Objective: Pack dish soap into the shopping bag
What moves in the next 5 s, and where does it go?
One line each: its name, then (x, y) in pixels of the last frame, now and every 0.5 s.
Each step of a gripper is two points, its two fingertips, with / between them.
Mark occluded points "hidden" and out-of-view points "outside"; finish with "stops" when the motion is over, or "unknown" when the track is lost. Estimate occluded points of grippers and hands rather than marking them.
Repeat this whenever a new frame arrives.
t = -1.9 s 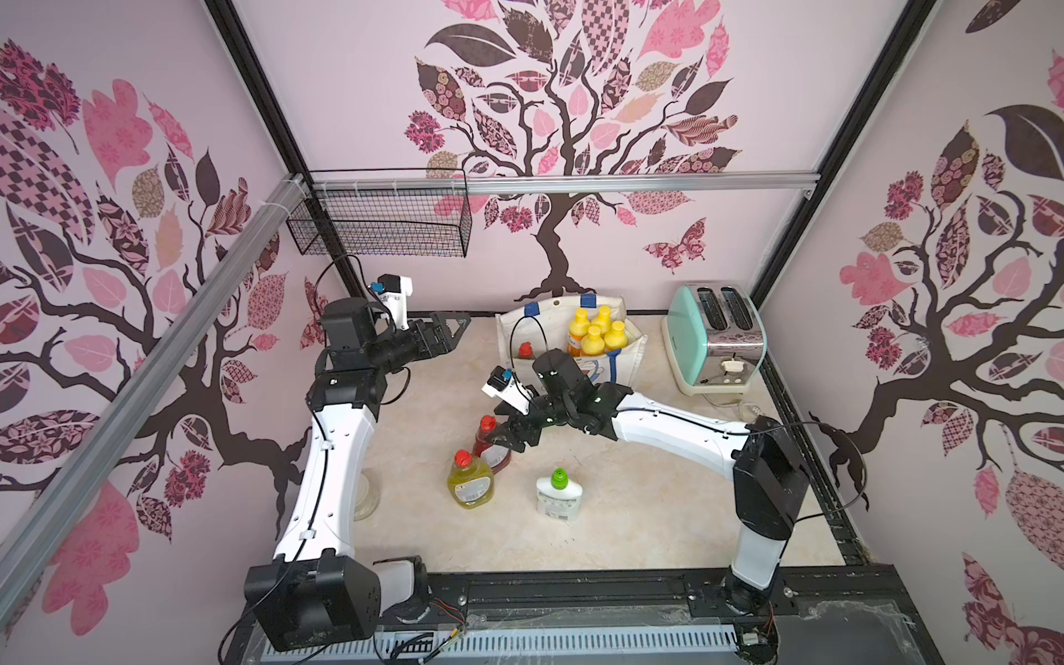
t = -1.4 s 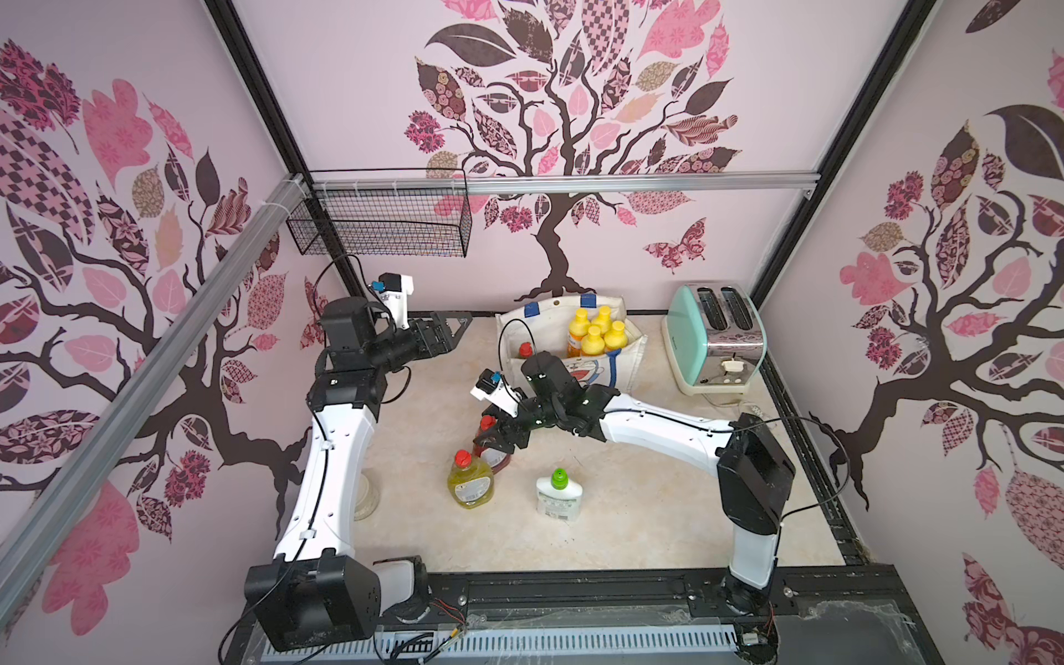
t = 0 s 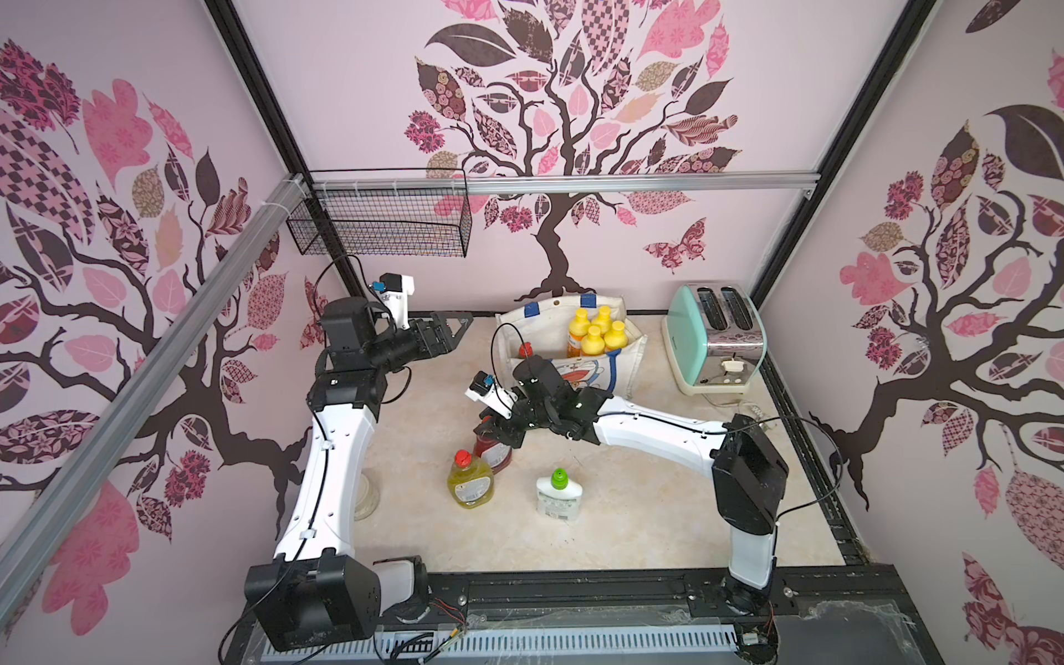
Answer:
red dish soap bottle: (492, 446) (497, 445) (512, 436) (522, 410) (529, 380) (536, 350) (545, 323) (555, 315) (547, 330) (551, 347) (548, 353)
robot's left gripper: (444, 324)/(471, 317) (444, 324)/(471, 317) (447, 325)/(475, 319) (453, 326)/(480, 321) (456, 329)/(485, 324) (464, 329)/(492, 325) (466, 328)/(494, 324) (467, 328)/(495, 325) (468, 330)/(492, 327) (479, 338)/(500, 335) (490, 346)/(507, 344)
robot's right gripper: (475, 433)/(481, 419) (478, 428)/(484, 416) (493, 417)/(501, 405) (502, 375)/(512, 364) (513, 320)/(525, 311) (516, 304)/(529, 295) (531, 283)/(544, 274) (536, 279)/(549, 270) (526, 297)/(537, 288) (532, 334)/(541, 325) (529, 334)/(539, 326)

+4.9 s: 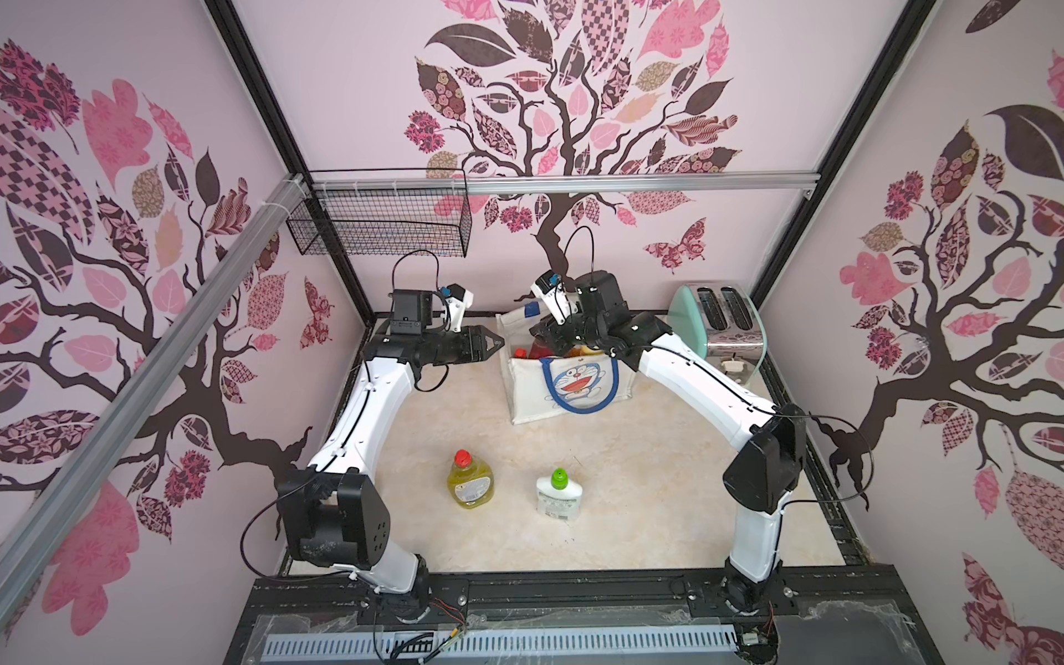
robot's left gripper: (486, 345)/(503, 342) (506, 351)/(519, 350) (510, 351)/(512, 351) (514, 353)/(515, 353) (514, 355)/(515, 355) (514, 355)/(515, 355) (513, 355)/(514, 355) (508, 353)/(514, 352) (494, 337)/(509, 337) (446, 332)/(473, 327) (437, 333)/(474, 326)
robot's right gripper: (530, 331)/(539, 323) (530, 346)/(538, 338) (524, 346)/(532, 339) (518, 350)/(525, 342) (519, 360)/(526, 352) (521, 361)/(529, 353) (521, 357)/(531, 345) (522, 356)/(535, 342) (536, 350)/(552, 332) (501, 446)/(511, 416) (473, 474)/(482, 444)

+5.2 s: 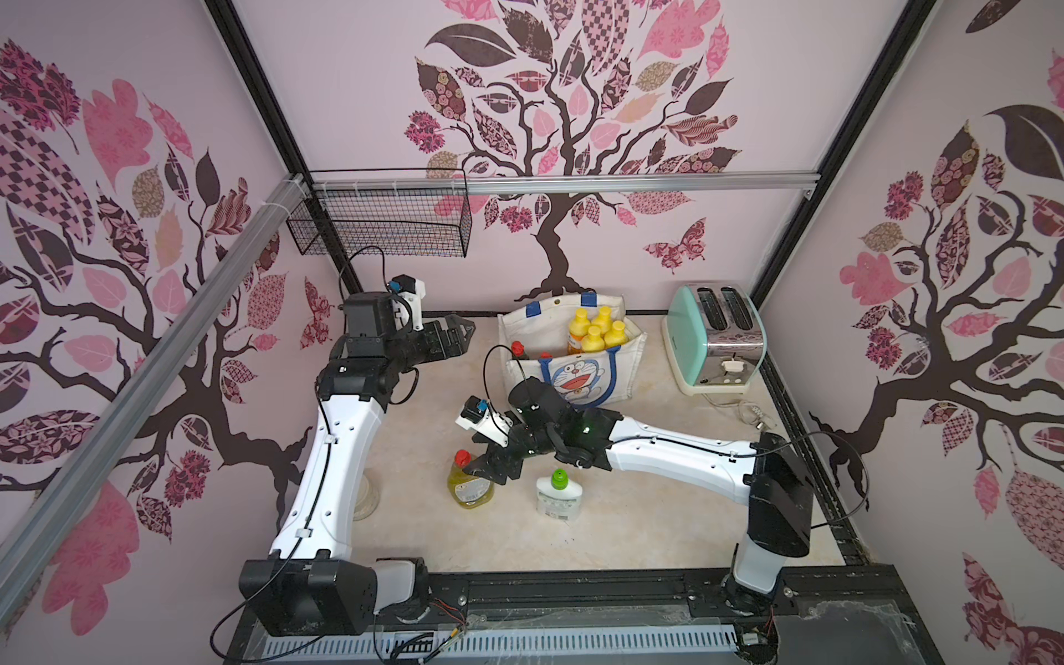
yellow-green dish soap bottle: (471, 480) (471, 480) (471, 480) (471, 480) (471, 480) (480, 477) (504, 457) (523, 407) (532, 357) (543, 330) (552, 312)
robot's left gripper: (436, 334)/(474, 326) (434, 334)/(472, 326) (433, 335)/(472, 326) (434, 335)/(472, 327) (435, 335)/(472, 327) (435, 335)/(473, 327) (440, 334)/(477, 327) (463, 326)/(497, 320) (478, 324)/(511, 319) (486, 333)/(518, 329) (493, 342)/(519, 340)
robot's right gripper: (464, 472)/(473, 442) (456, 471)/(465, 442) (452, 470)/(462, 444) (452, 469)/(461, 446) (453, 459)/(458, 445) (459, 458)/(465, 444) (485, 445)/(491, 432) (509, 378)/(519, 366) (517, 325)/(528, 314) (531, 298)/(543, 288) (543, 266)/(556, 257)

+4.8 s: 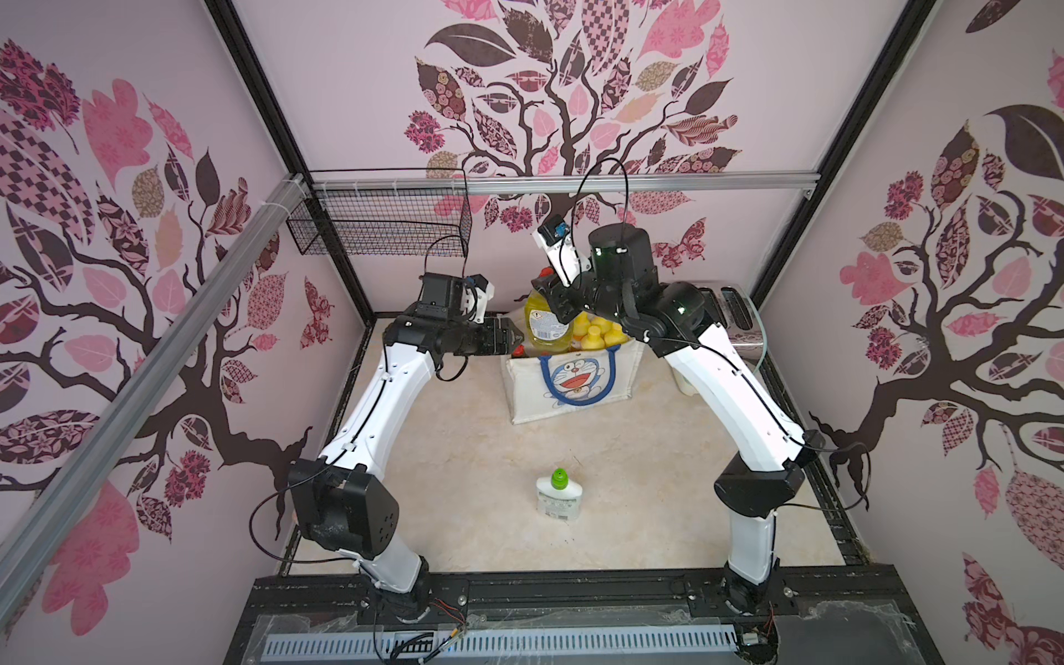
yellow-green dish soap bottle: (547, 314) (559, 308) (556, 320) (554, 333) (552, 346) (550, 348) (546, 353) stops
robot's left gripper: (492, 339)/(522, 337) (491, 345)/(516, 344) (492, 349)/(513, 348) (499, 354)/(514, 353) (507, 355)/(513, 354) stops
robot's right gripper: (536, 281)/(548, 271) (545, 275)/(557, 265) (539, 306)/(549, 297) (545, 322)/(555, 314) (547, 332)/(557, 324) (543, 341)/(553, 334) (541, 347)/(550, 340) (541, 354)/(554, 344) (537, 345)/(553, 333) (546, 333)/(564, 318) (562, 430)/(576, 406)

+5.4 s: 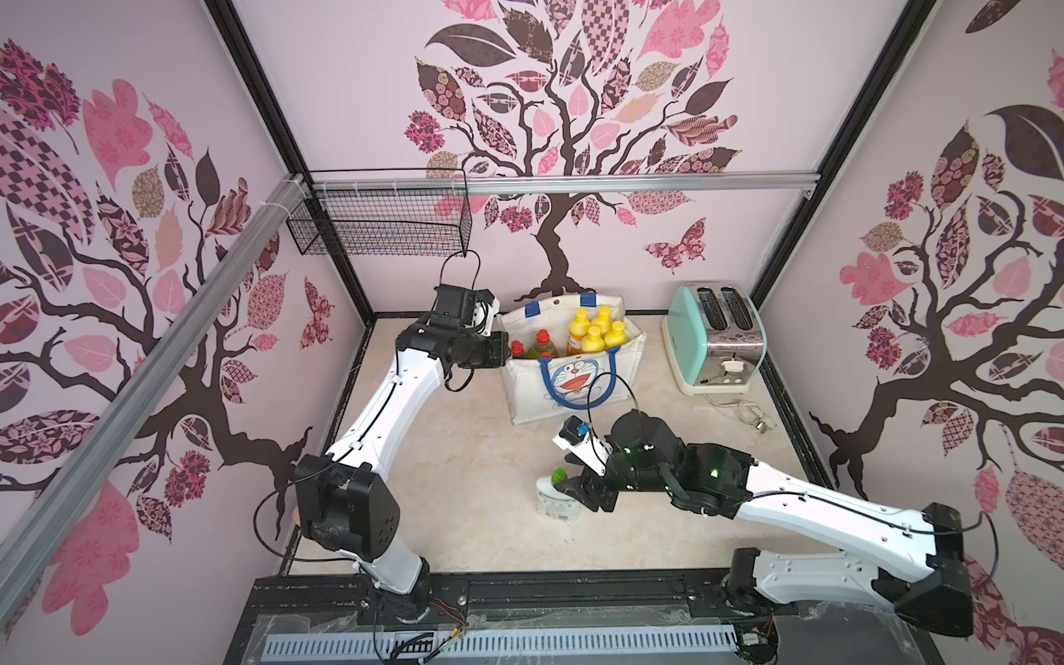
white soap bottle with green cap: (559, 495) (559, 495) (559, 495) (560, 492) (566, 480) (576, 436) (588, 382) (577, 328) (570, 314) (563, 314) (556, 313)
robot's right gripper: (556, 485)/(567, 459) (553, 483)/(566, 458) (552, 485)/(563, 464) (552, 471)/(558, 462) (555, 461)/(561, 453) (565, 410)/(571, 404) (571, 344)/(577, 340) (564, 280)/(571, 276) (555, 266)/(561, 263) (539, 261)/(545, 258) (539, 255)/(544, 252)

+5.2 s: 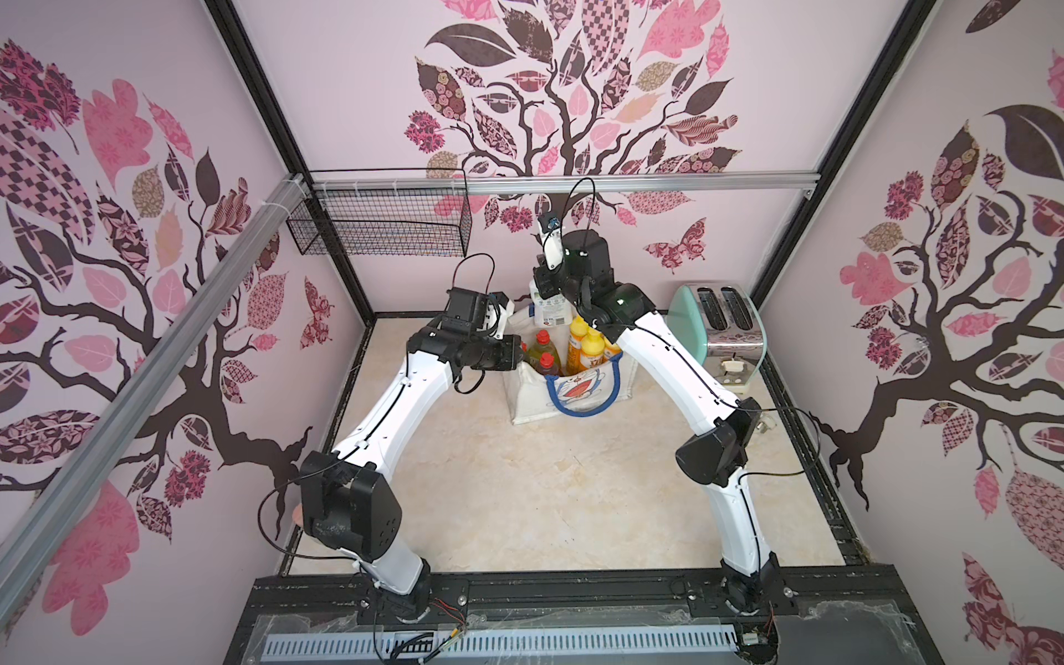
white soap bottle with green cap: (554, 313) (549, 323) (547, 330) (548, 336) stops
robot's left gripper: (522, 356)/(523, 356) (522, 356)/(524, 356) (522, 356)/(523, 356) (522, 356)/(523, 356) (521, 356)/(523, 356) (521, 355)/(522, 355) (516, 354)/(518, 354) (492, 347)/(497, 347) (393, 357)/(438, 348) (378, 409)/(418, 396) (394, 409)/(434, 398)
robot's right gripper: (538, 256)/(544, 254) (529, 268)/(535, 266) (529, 287)/(535, 284) (531, 302)/(536, 300) (534, 312)/(539, 310) (530, 317)/(545, 311) (524, 309)/(545, 301) (534, 294)/(565, 281) (628, 352)/(674, 340) (696, 408)/(739, 418) (683, 395)/(724, 401)

